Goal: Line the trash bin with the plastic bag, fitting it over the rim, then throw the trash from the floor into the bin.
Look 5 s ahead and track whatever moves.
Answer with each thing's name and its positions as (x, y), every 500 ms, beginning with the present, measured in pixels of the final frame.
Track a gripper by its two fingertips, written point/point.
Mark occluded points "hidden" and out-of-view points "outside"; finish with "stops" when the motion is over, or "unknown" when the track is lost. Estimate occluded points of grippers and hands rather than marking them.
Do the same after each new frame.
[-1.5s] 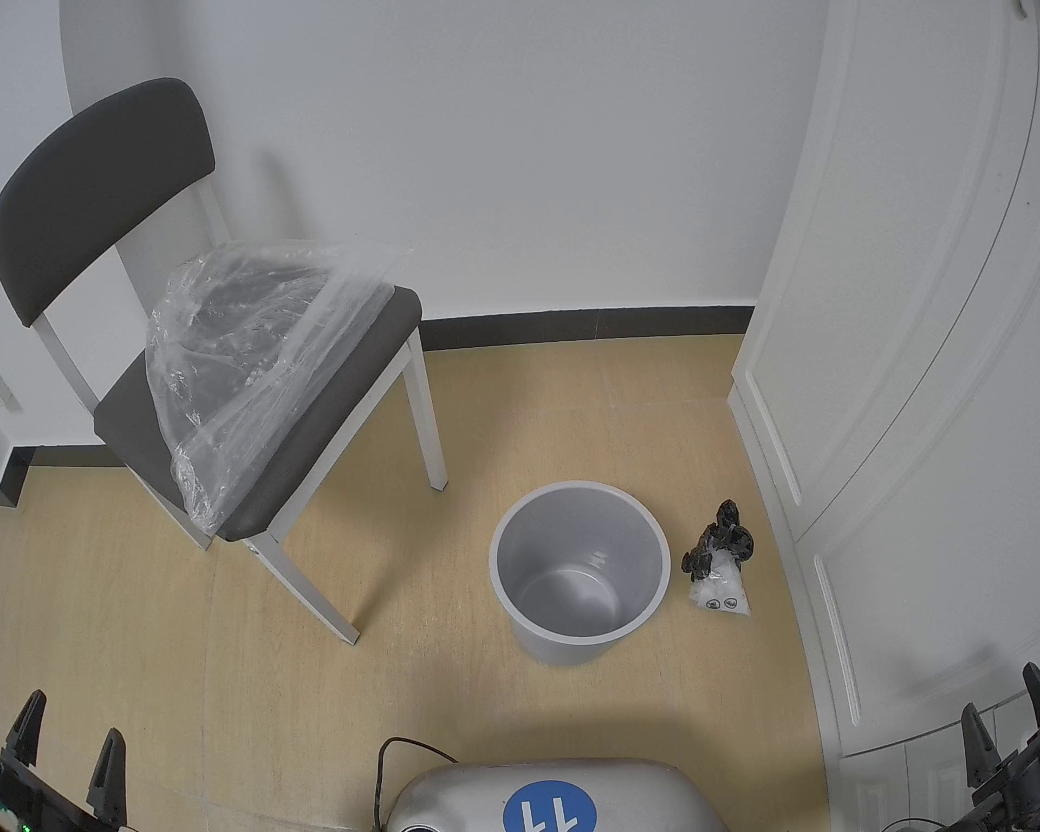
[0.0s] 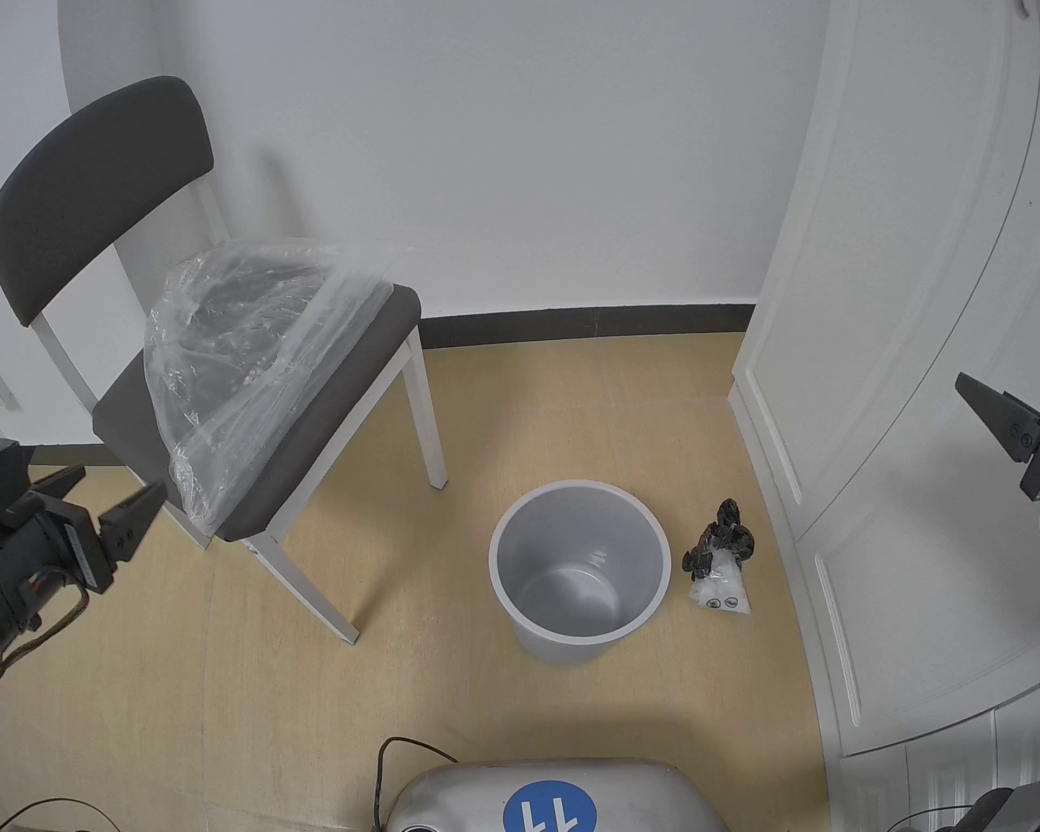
clear plastic bag: (255, 366) (255, 366) (255, 366) (255, 365) (255, 363) (253, 348) (252, 338) (266, 340) (292, 388) (320, 446) (340, 569)
robot's left gripper: (85, 473)/(163, 488) (146, 479)/(236, 499) (177, 477)/(268, 505) (164, 479)/(252, 504) (154, 477)/(235, 498) (184, 469)/(188, 469) (182, 445)/(187, 446) (224, 382)/(230, 384) (215, 400)/(220, 403) (193, 441)/(198, 448) (161, 445)/(165, 453)
robot's right gripper: (961, 381)/(1003, 399) (904, 409)/(964, 420) (892, 417)/(955, 427) (881, 421)/(945, 430) (880, 416)/(944, 427) (883, 413)/(946, 424) (858, 425)/(923, 433) (820, 429)/(894, 437) (746, 482)/(830, 484) (709, 519)/(798, 514) (699, 554)/(790, 539)

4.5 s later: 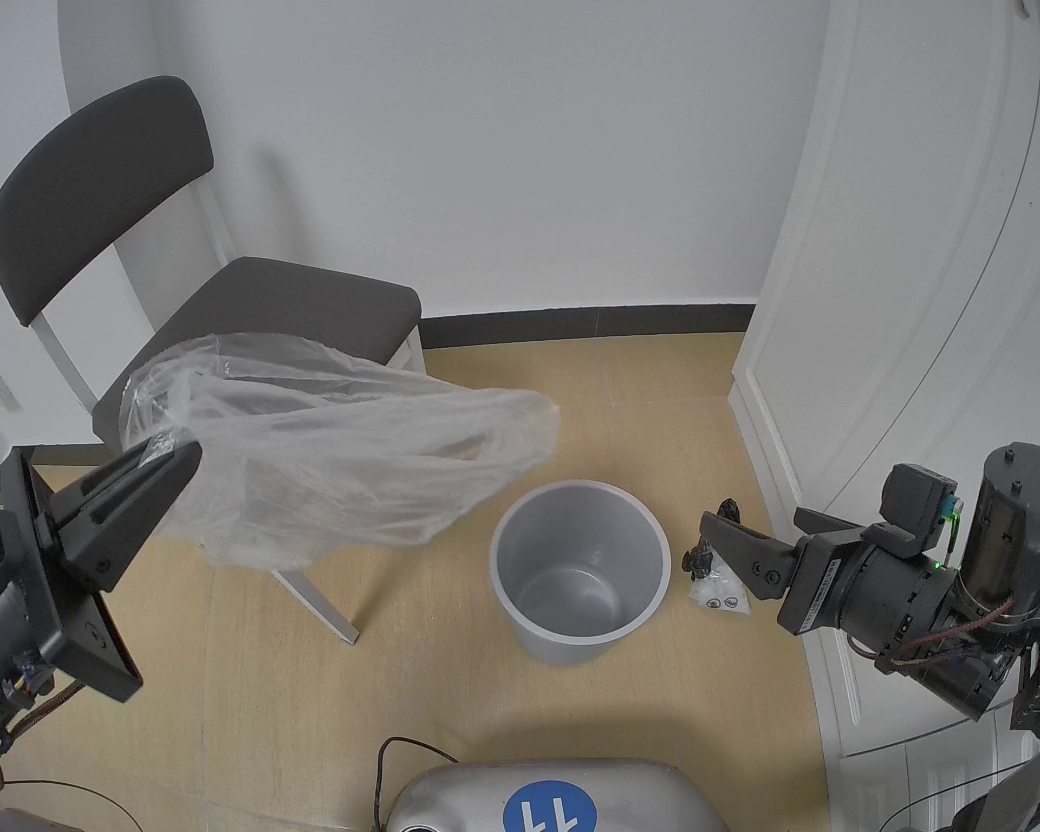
clear plastic bag: (322, 450) (339, 570) (326, 586) (313, 602) (298, 602) (282, 600) (272, 602) (278, 590) (385, 589) (552, 598) (669, 581)
robot's left gripper: (190, 442)/(195, 449) (159, 444)/(163, 453) (130, 441)/(133, 451) (92, 424)/(93, 435) (51, 435)/(49, 447) (9, 445)/(5, 459) outside outside (31, 444)/(27, 457) (298, 620)/(303, 627) (425, 654)/(430, 658)
robot's right gripper: (708, 521)/(797, 516) (698, 558)/(789, 542) (665, 646)/(757, 606) (638, 727)/(725, 668) (628, 754)/(714, 693) (614, 716)/(701, 670) (595, 693)/(677, 663) (615, 693)/(664, 673) (682, 614)/(686, 612) (794, 454)/(797, 455) (812, 402)/(815, 404)

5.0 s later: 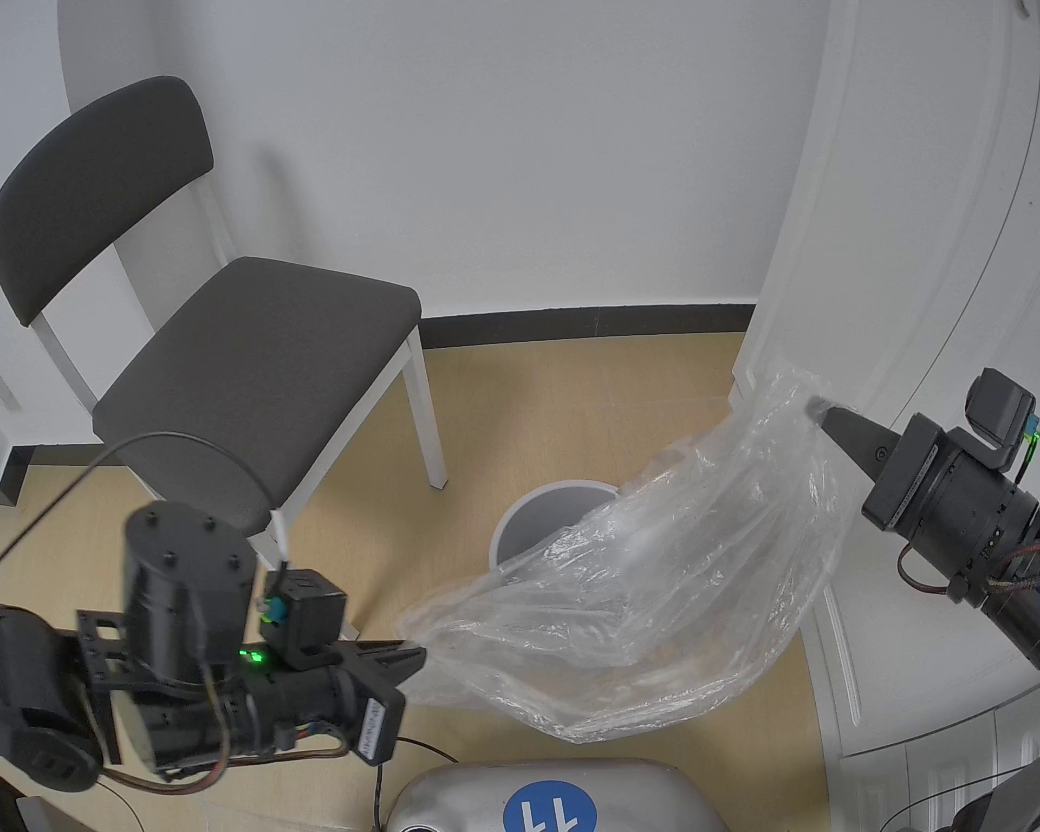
clear plastic bag: (666, 583) (659, 574) (647, 577) (653, 582) (669, 568) (683, 545) (697, 527) (705, 520) (708, 515) (706, 512) (688, 528)
robot's left gripper: (417, 653)/(422, 656) (444, 640)/(526, 687) (429, 648)/(513, 695) (439, 665)/(521, 715) (459, 655)/(538, 698) (439, 663)/(513, 696) (436, 650)/(511, 682) (456, 649)/(532, 674) (476, 653)/(550, 677) (499, 679)/(552, 698) (515, 658)/(519, 659)
robot's right gripper: (812, 405)/(815, 407) (778, 407)/(781, 409) (758, 423)/(762, 425) (755, 424)/(759, 426) (768, 400)/(771, 403) (802, 358)/(805, 361) (805, 358)/(808, 361) (809, 347)/(812, 351) (798, 354)/(800, 358) (797, 345)/(800, 349) (796, 356)/(799, 360)

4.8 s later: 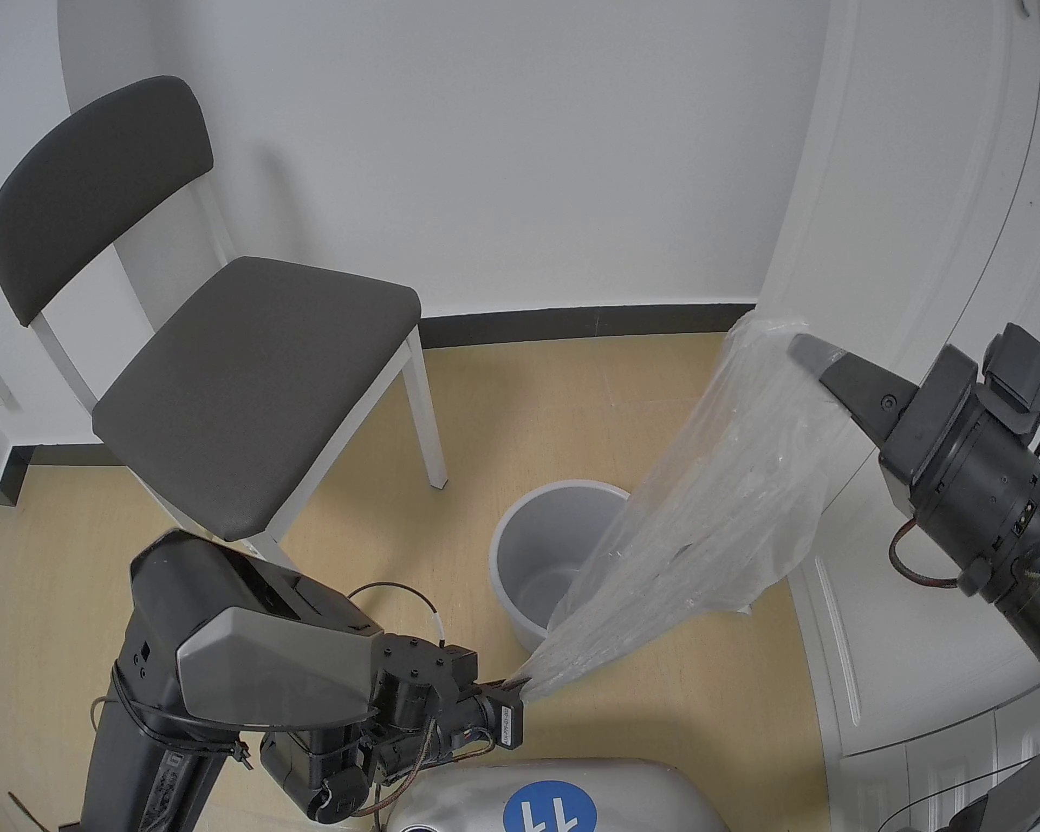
clear plastic bag: (705, 510) (662, 555) (619, 599) (578, 628) (554, 640) (574, 661) (582, 642) (590, 624) (591, 590) (586, 555) (583, 562)
robot's left gripper: (523, 683)/(527, 684) (476, 589)/(480, 590) (427, 538)/(431, 539) (380, 566)/(386, 570) (381, 463)/(387, 466) (510, 522)/(517, 524) (570, 566)/(578, 569) (596, 519)/(604, 520) (608, 459)/(615, 458) (604, 449)/(609, 448) (581, 479)/(586, 478)
robot's right gripper: (798, 345)/(800, 349) (786, 393)/(790, 396) (793, 449)/(797, 450) (787, 536)/(792, 534) (788, 567)/(793, 564) (756, 605)/(760, 602) (747, 602)/(751, 599) (718, 555)/(722, 553) (673, 470)/(677, 470) (649, 462)/(653, 463) (640, 488)/(643, 488)

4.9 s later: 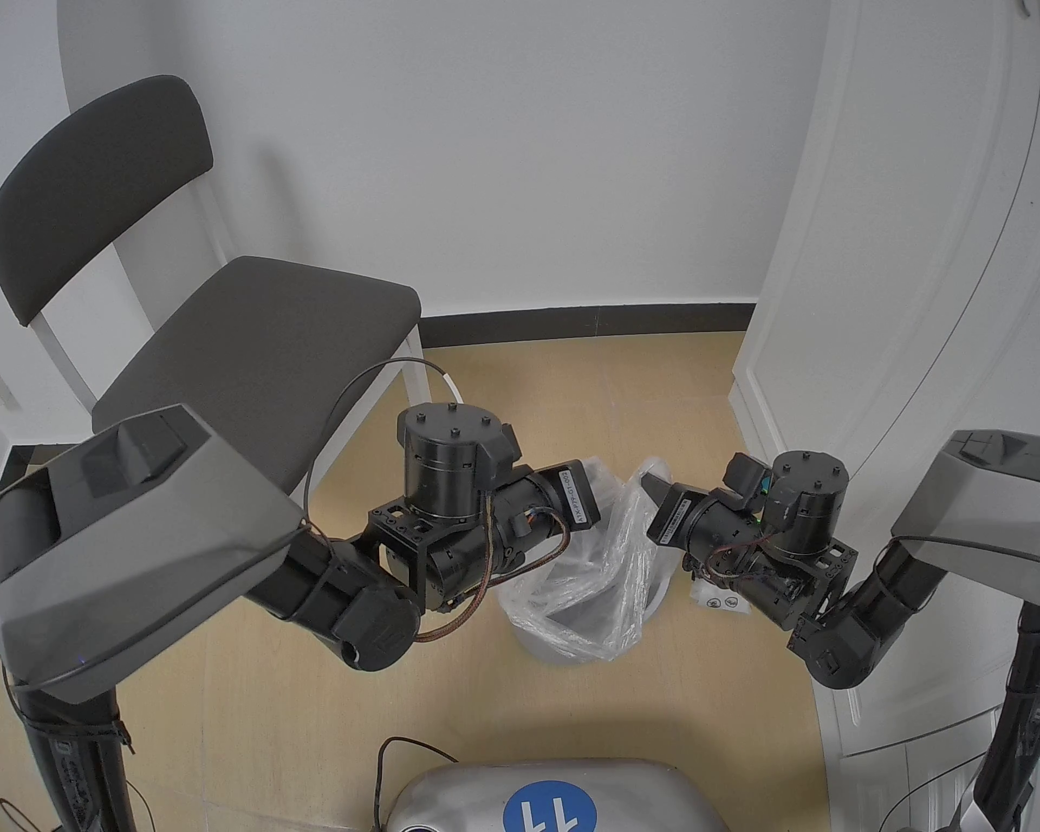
clear plastic bag: (588, 564) (561, 556) (565, 559) (577, 566) (576, 569) (576, 581) (578, 588) (581, 590) (583, 593) (584, 600) (583, 606)
robot's left gripper: (585, 475)/(590, 474) (552, 448)/(556, 447) (554, 451)/(558, 450) (567, 483)/(571, 481) (537, 493)/(541, 492) (489, 516)/(493, 515) (461, 531)/(465, 531) (435, 526)/(440, 526) (417, 535)/(421, 536) (409, 555)/(413, 556) (430, 577)/(434, 578)
robot's right gripper: (643, 479)/(646, 480) (621, 506)/(624, 507) (620, 504)/(623, 505) (654, 495)/(657, 496) (661, 496)/(663, 497) (689, 523)/(692, 524) (714, 556)/(717, 555) (732, 570)/(736, 569) (745, 585)/(748, 584) (748, 599)/(751, 598) (733, 612)/(736, 610)

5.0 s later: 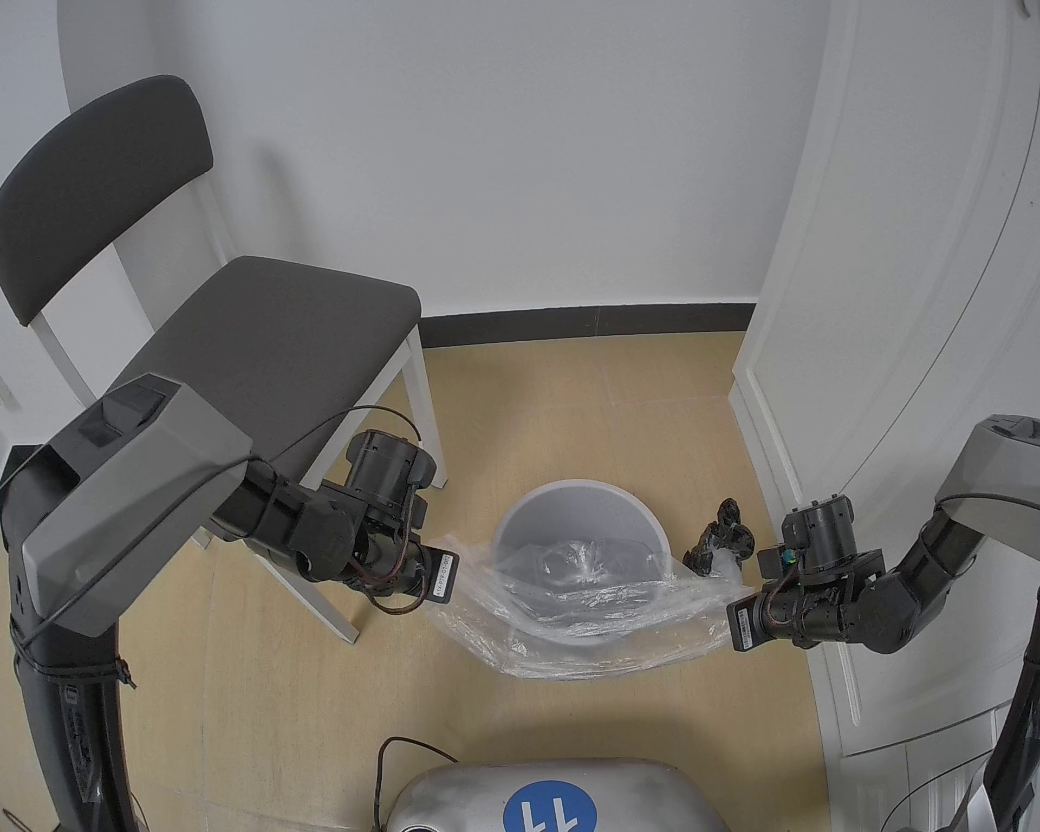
clear plastic bag: (583, 606) (575, 591) (582, 578) (587, 593) (593, 605) (593, 610) (593, 613) (594, 611) (593, 609) (589, 607) (584, 605)
robot's left gripper: (430, 577)/(434, 578) (447, 539)/(451, 539) (459, 493)/(463, 493) (451, 527)/(455, 527) (445, 546)/(449, 546) (438, 563)/(441, 564) (433, 562)/(437, 562) (441, 551)/(445, 551) (409, 551)/(478, 554) (390, 558)/(462, 578) (375, 532)/(452, 560)
robot's right gripper: (733, 612)/(736, 610) (710, 558)/(713, 558) (720, 542)/(723, 542) (724, 562)/(727, 562) (735, 600)/(738, 598) (732, 617)/(735, 616) (723, 633)/(730, 630) (694, 637)/(754, 607) (702, 648)/(755, 612) (664, 617)/(728, 587) (604, 636)/(669, 581)

